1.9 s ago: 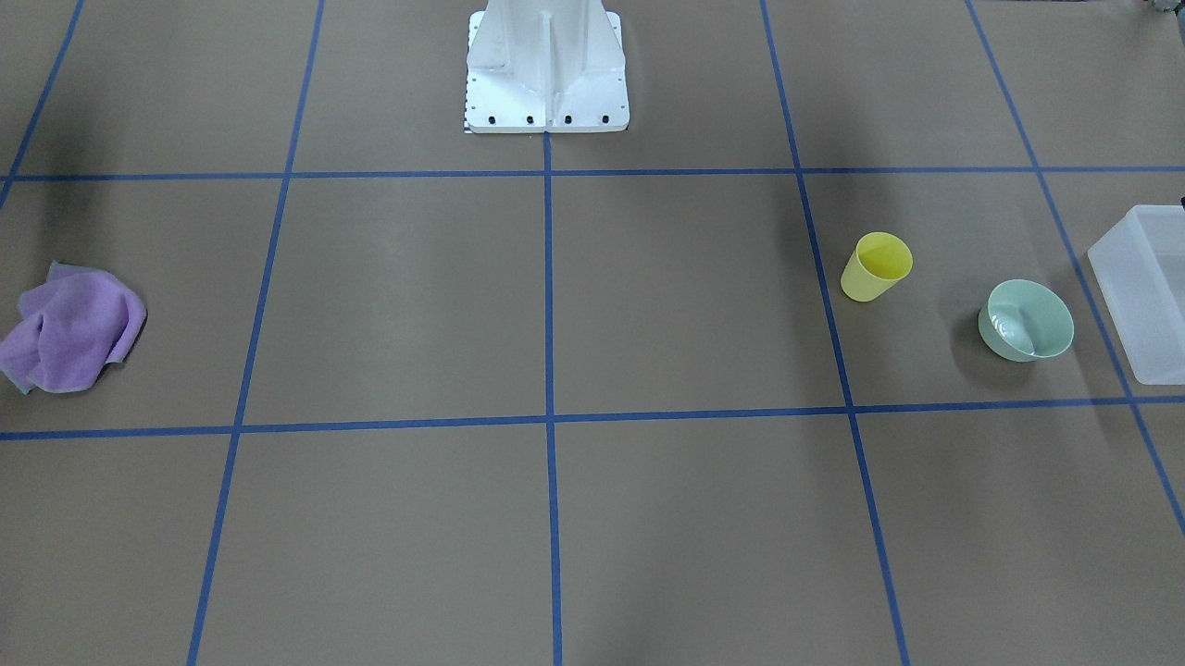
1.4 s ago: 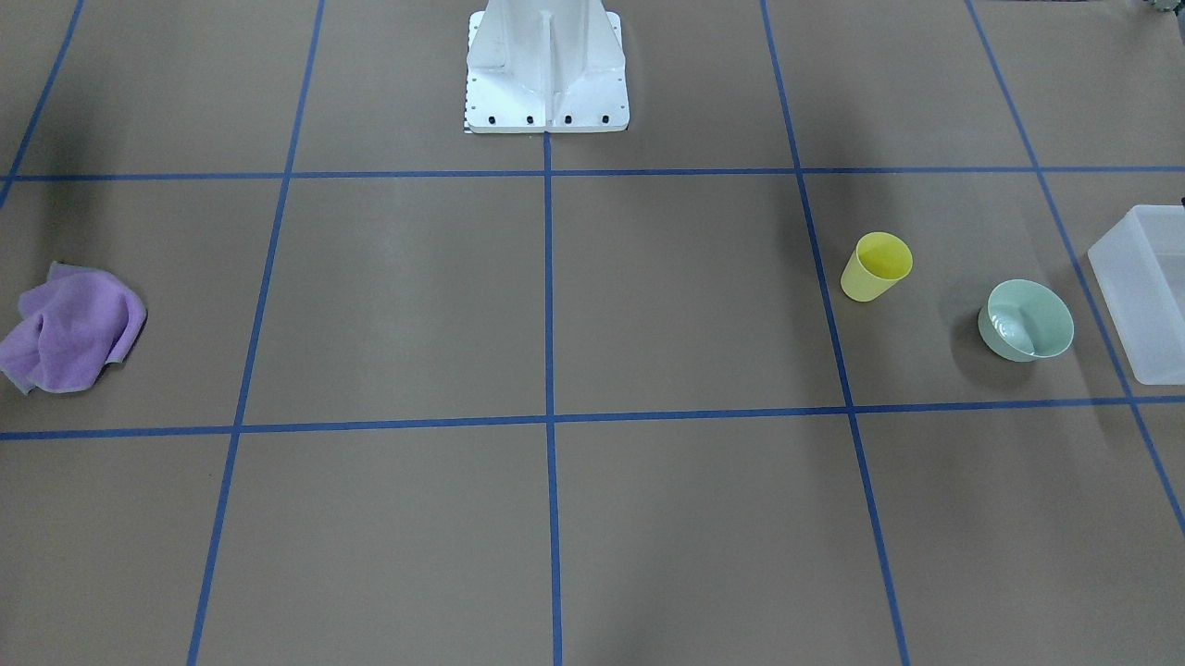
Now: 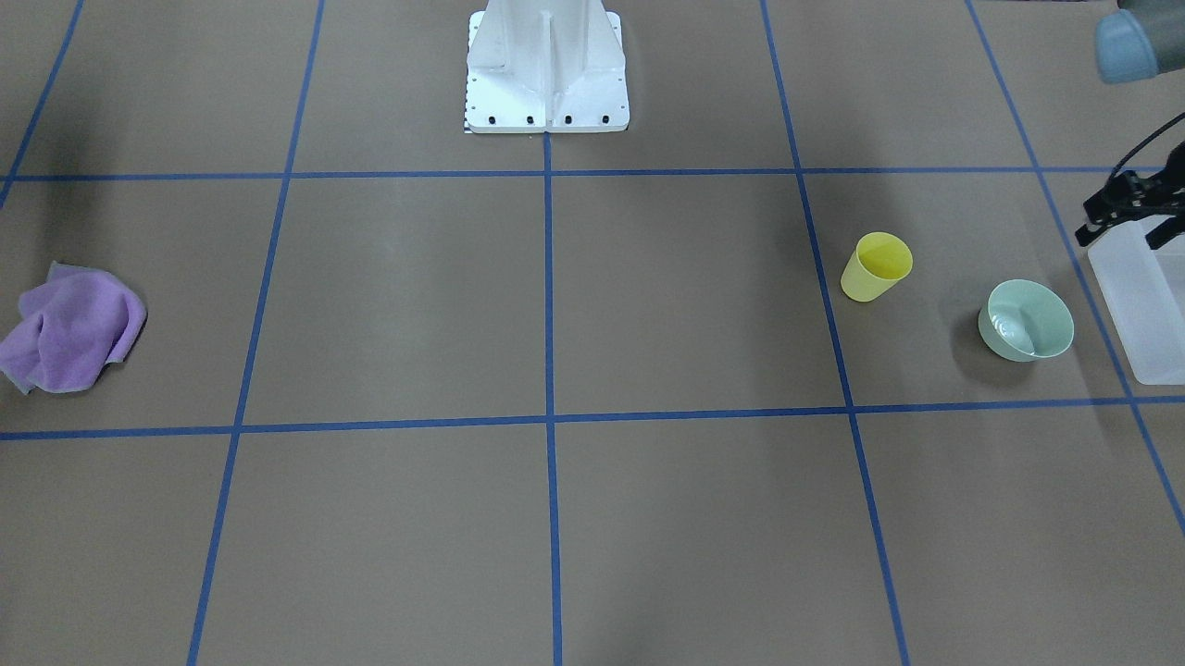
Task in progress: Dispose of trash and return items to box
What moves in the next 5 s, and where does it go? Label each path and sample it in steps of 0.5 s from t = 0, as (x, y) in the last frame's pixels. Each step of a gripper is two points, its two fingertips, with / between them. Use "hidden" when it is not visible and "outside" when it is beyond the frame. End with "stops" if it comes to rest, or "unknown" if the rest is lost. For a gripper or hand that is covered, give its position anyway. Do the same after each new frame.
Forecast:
yellow plastic cup: (876, 266) (876, 266) (876, 266) (881, 264) (891, 260) (901, 256) hidden hidden hidden hidden hidden
robot's left gripper: (1149, 246)/(1083, 241) (1006, 259)/(945, 257) (951, 260)/(896, 259) (930, 267)/(887, 267) (909, 272)/(887, 273) (909, 260)/(908, 259) (1100, 262)/(1098, 262) outside outside outside outside
robot's right gripper: outside outside outside outside outside outside outside outside outside (10, 302)/outside (52, 312)/outside

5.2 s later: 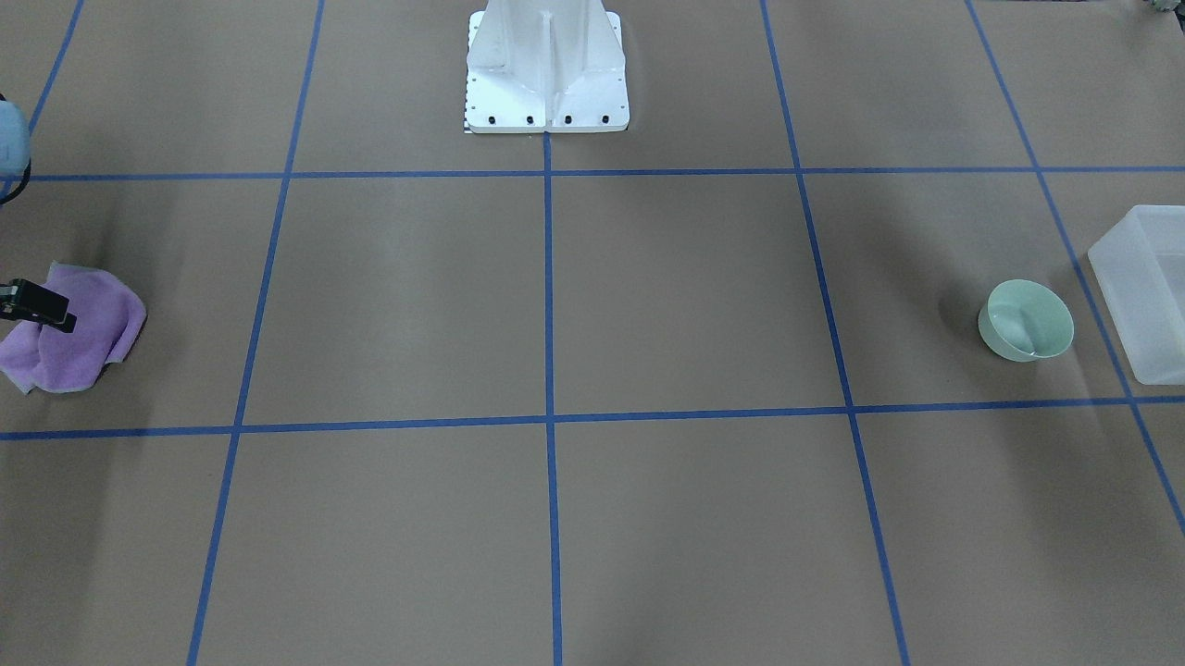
purple cloth: (72, 327) (72, 327) (71, 327) (51, 327) (22, 314) hidden hidden hidden hidden hidden hidden
robot's left gripper: outside outside outside outside (1183, 303)/(1127, 302) (1135, 308)/(1073, 308) (1101, 314)/(1037, 318) (1050, 320)/(987, 326) (1015, 330)/(962, 335) (983, 333)/(978, 333) (979, 310)/(978, 310)
robot's right gripper: (65, 321)/outside (80, 324)/(13, 322) (60, 317)/(41, 317) (11, 303)/(8, 303) outside outside outside outside outside outside outside

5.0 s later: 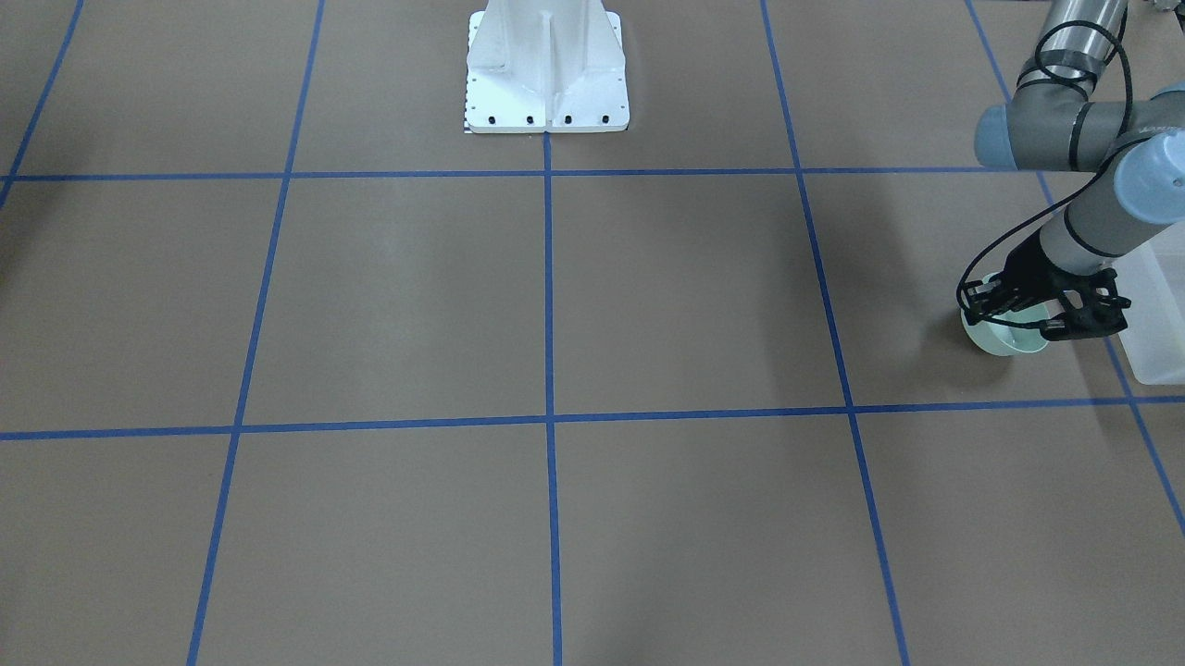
pale green bowl: (1011, 316) (1117, 303) hidden hidden hidden hidden hidden hidden hidden hidden hidden
robot's left gripper: (976, 312)/(975, 313) (1068, 296)/(1066, 296) outside outside outside outside outside outside outside outside outside

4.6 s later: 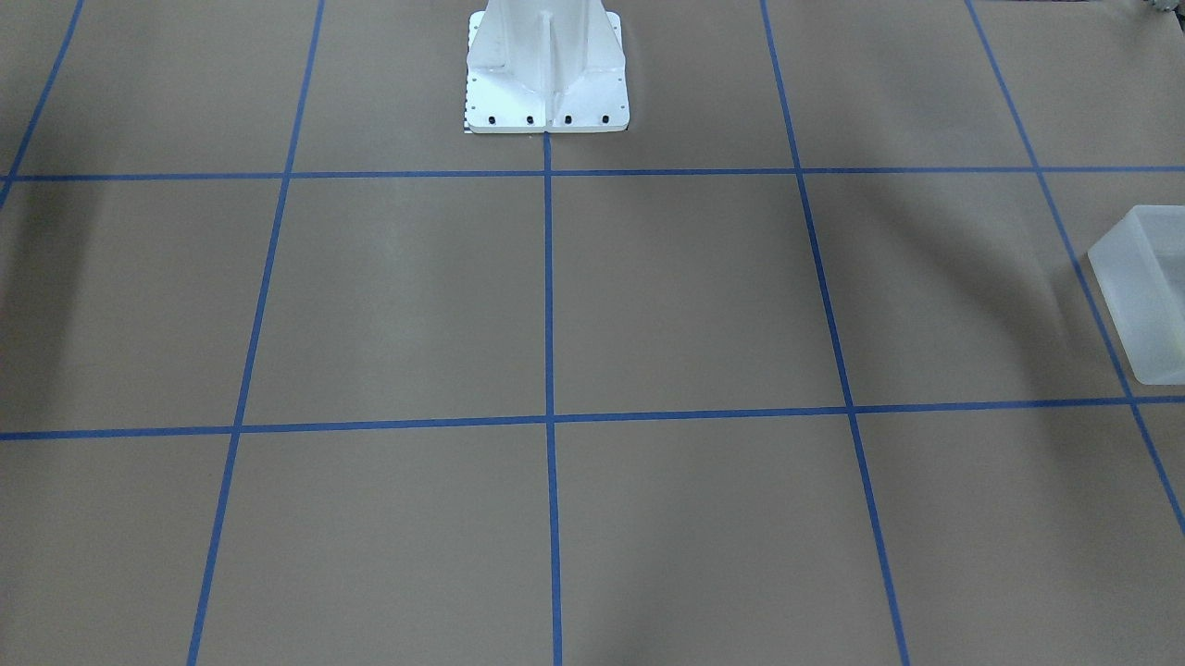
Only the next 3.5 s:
robot's left gripper: outside outside outside/(1151, 267) outside/(1144, 257) outside/(1146, 246) outside/(1147, 239) outside/(1151, 238) outside/(1159, 238)

